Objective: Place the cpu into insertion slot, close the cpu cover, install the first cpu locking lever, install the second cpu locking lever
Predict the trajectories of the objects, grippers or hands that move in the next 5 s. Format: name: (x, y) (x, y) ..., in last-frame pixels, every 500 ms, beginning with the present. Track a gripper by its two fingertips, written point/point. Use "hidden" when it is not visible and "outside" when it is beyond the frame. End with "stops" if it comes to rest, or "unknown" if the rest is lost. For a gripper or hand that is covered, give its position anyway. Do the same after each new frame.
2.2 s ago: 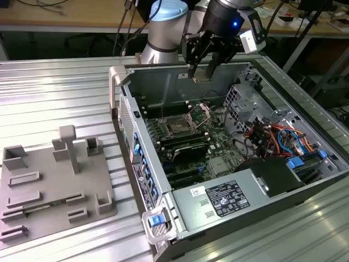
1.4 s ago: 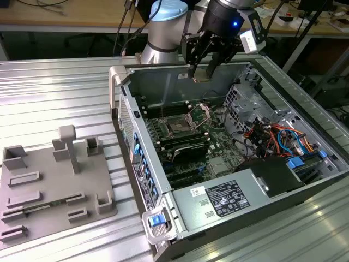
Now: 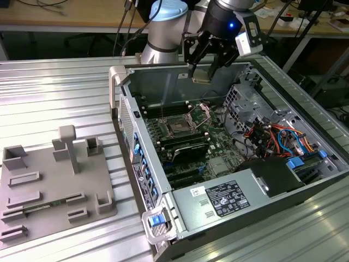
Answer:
square silver CPU: (201, 76) (201, 77) (201, 77) (201, 78) (201, 78) (200, 78) (200, 79) (199, 80) (197, 81) (195, 83) (194, 84)
gripper: (209, 74)/(192, 73) (209, 75)/(191, 73) (209, 75)/(191, 74) (208, 75)/(191, 74) (209, 76)/(191, 74) (209, 77)/(192, 74) (209, 78)/(192, 74) (209, 79)/(191, 74) (206, 80)/(188, 76) (204, 84)/(186, 79) (203, 84)/(186, 79)

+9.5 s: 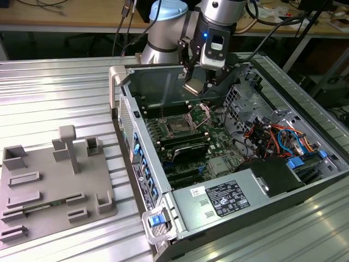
square silver CPU: (194, 86) (194, 86) (194, 87) (194, 87) (193, 88) (192, 91) (191, 94) (190, 95) stops
gripper: (204, 88)/(189, 79) (204, 89)/(190, 80) (203, 89)/(189, 80) (203, 89)/(189, 80) (203, 91)/(189, 81) (202, 94)/(189, 84) (201, 97)/(189, 86) stops

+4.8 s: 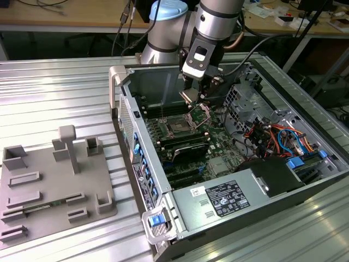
square silver CPU: (190, 96) (189, 99) (189, 101) (188, 104) (188, 105) (188, 105) (187, 107) (186, 110) (184, 112) (183, 114) (181, 117)
gripper: (200, 99)/(189, 88) (199, 101)/(189, 90) (197, 105)/(189, 93) (196, 109)/(189, 96) (195, 110)/(189, 97) (195, 110)/(189, 97) (195, 111)/(189, 98) (194, 113)/(187, 101) (192, 115)/(186, 103) (190, 117)/(184, 105) (189, 119)/(183, 107)

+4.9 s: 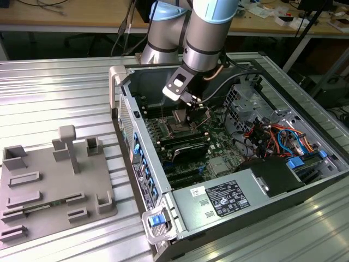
square silver CPU: (182, 116) (181, 118) (180, 119) (180, 119) (180, 119) (180, 119) (180, 120) (180, 121) stops
gripper: (189, 119)/(183, 106) (189, 121)/(183, 109) (188, 122)/(182, 110) (188, 122)/(182, 110) (188, 122)/(182, 110) (188, 122)/(182, 111) (188, 123)/(182, 112) (188, 124)/(182, 112) (187, 125)/(181, 114) stops

